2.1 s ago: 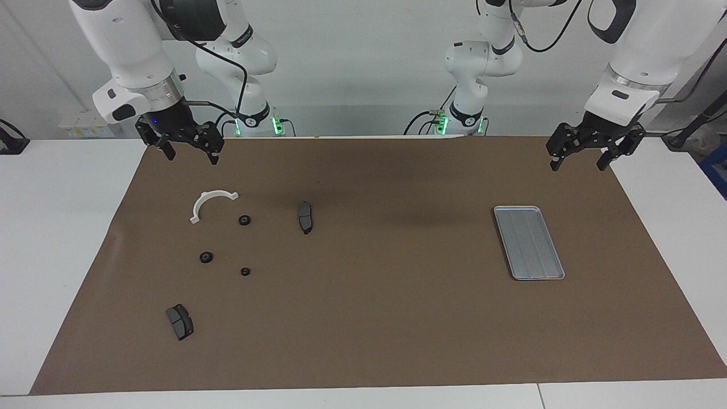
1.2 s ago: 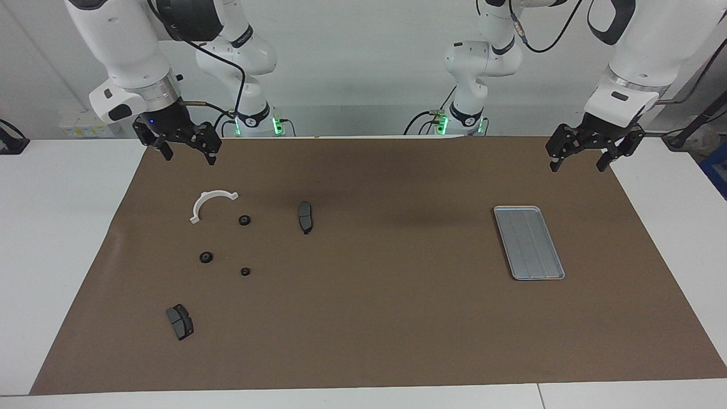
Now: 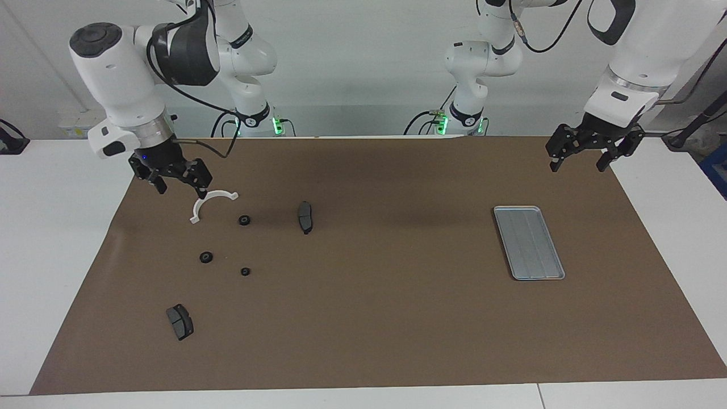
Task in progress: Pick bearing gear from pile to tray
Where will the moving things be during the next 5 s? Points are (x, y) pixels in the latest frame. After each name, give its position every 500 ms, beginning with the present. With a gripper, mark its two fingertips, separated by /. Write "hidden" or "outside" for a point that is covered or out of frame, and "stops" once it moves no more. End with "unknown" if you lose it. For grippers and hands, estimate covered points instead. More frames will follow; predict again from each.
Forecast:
large black bearing gear: (206, 257) (206, 257) (206, 257) (206, 257) (206, 257) (243, 251) (299, 243) (372, 233) (388, 232) (398, 228) (398, 228)
robot's left gripper: (558, 167)/(601, 166) (558, 167)/(601, 166) (558, 167)/(601, 167) (558, 168)/(601, 167) (558, 168)/(601, 167) (558, 168)/(601, 168) (556, 170)/(600, 169) (559, 173)/(603, 172) (558, 173)/(603, 173) (554, 173)/(599, 173) (544, 178)/(588, 179)
robot's right gripper: (165, 233)/(199, 237) (179, 250)/(210, 254) (188, 254)/(215, 258) (196, 255)/(214, 257) (200, 257)/(212, 258) (261, 248)/(273, 249) (325, 236)/(336, 239) (369, 233)/(380, 236) (387, 228)/(398, 231) (384, 225)/(404, 230) (348, 232)/(378, 240)

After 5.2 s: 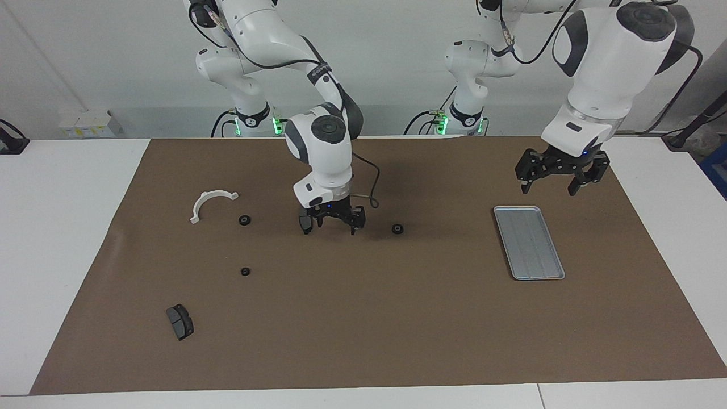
large black bearing gear: (398, 228) (398, 228) (398, 228) (398, 228) (398, 228) (398, 228) (398, 228) (398, 228) (402, 232) (460, 238) (519, 240)
medium black bearing gear: (244, 220) (244, 220) (244, 220) (244, 220) (244, 220) (244, 220) (244, 221) (262, 222) (286, 224) (338, 228) (377, 235)
robot's left gripper: (530, 189)/(573, 190) (478, 214)/(516, 214) (439, 227)/(474, 227) (404, 231)/(435, 230) (394, 234)/(421, 234) (388, 232)/(413, 232) (388, 232)/(410, 233) (391, 233)/(405, 233) (400, 237)/(411, 238) (453, 243)/(466, 243) (522, 242)/(534, 244)
robot's right gripper: (324, 227)/(354, 234) (266, 218)/(296, 221) (231, 224)/(261, 223) (225, 221)/(253, 220) (233, 222)/(254, 220) (238, 223)/(249, 222) (251, 223)/(262, 222) (264, 224)/(275, 224) (286, 226)/(298, 226) (331, 229)/(343, 230) (376, 238)/(387, 240)

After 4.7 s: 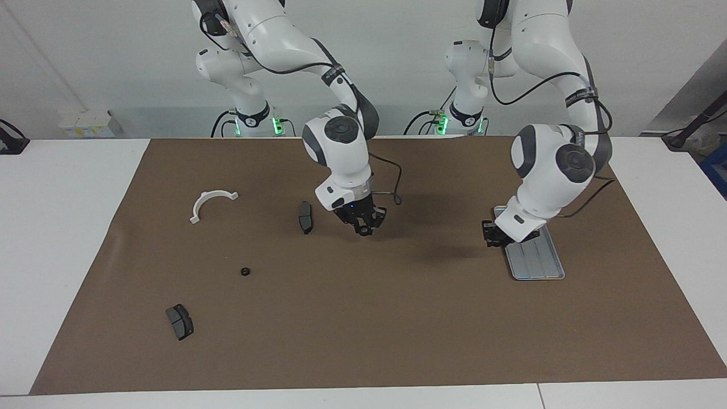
large black bearing gear: (494, 241) (534, 240) (530, 247) (528, 250) stops
medium black bearing gear: (365, 231) (385, 237) (384, 239) (384, 240) (384, 240) (384, 240) (384, 240) (384, 240) (384, 240) (392, 242) (443, 243)
small black bearing gear: (245, 272) (245, 272) (245, 272) (245, 272) (245, 272) (245, 272) (246, 271) (246, 269) (259, 260) (273, 251) (308, 237)
robot's left gripper: (490, 244)/(502, 245) (531, 242)/(543, 243) (529, 250)/(541, 252) (525, 251)/(551, 255) (447, 249)/(473, 249) (395, 242)/(418, 241) (382, 249)/(403, 249) (376, 245)/(394, 245) (375, 242)/(391, 242) (380, 243)/(391, 243) (436, 246)/(448, 245)
robot's right gripper: (356, 232)/(367, 233) (379, 239)/(390, 241) (362, 241)/(391, 247) (303, 257)/(335, 264) (246, 271)/(280, 275) (228, 273)/(260, 274) (240, 274)/(252, 274) (242, 273)/(251, 273) (258, 259)/(267, 260) (277, 247)/(286, 248) (300, 241)/(308, 241)

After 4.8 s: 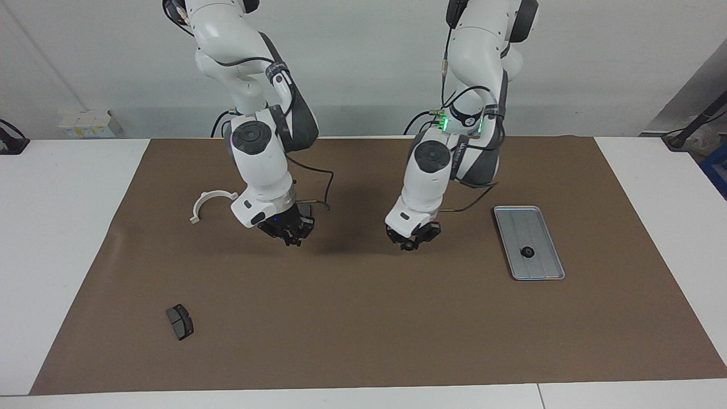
medium black bearing gear: (408, 245) (511, 239) (546, 238) (535, 248) stops
small black bearing gear: (293, 241) (338, 228) (374, 227) (376, 235) stops
robot's left gripper: (404, 248)/(415, 247) (506, 239)/(518, 240) (543, 237)/(555, 240) (535, 237)/(560, 243) (513, 240)/(541, 247) (434, 237)/(462, 239) (380, 236)/(404, 237) (370, 238)/(392, 239) (368, 237)/(386, 238) stops
robot's right gripper: (288, 244)/(297, 244) (332, 232)/(340, 233) (370, 230)/(377, 231) (371, 237)/(380, 239) (336, 241)/(366, 246) (279, 220)/(311, 227) (214, 191)/(251, 196) (180, 169)/(221, 171) (181, 168)/(222, 169) stops

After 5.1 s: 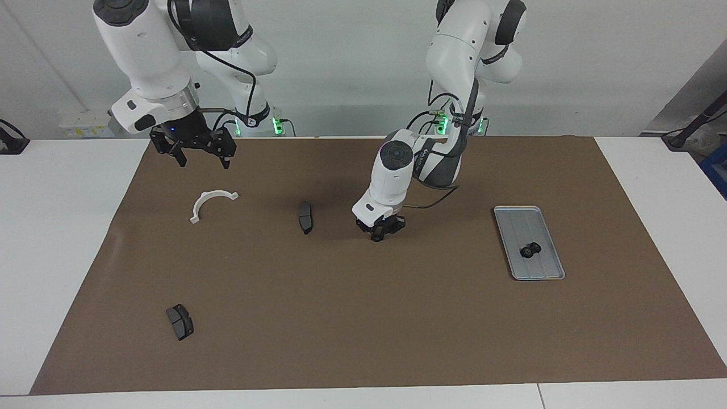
small black bearing gear: (377, 237) (388, 244) (449, 251) (550, 244) (553, 253) stops
robot's left gripper: (374, 240)/(382, 240) (419, 253)/(427, 252) (520, 243)/(528, 245) (545, 238)/(556, 243) (533, 236)/(558, 248) (537, 248)/(541, 250) (532, 253)/(535, 255) (543, 245)/(548, 247) (555, 200)/(585, 203) (555, 175)/(592, 176) (560, 173)/(598, 173)

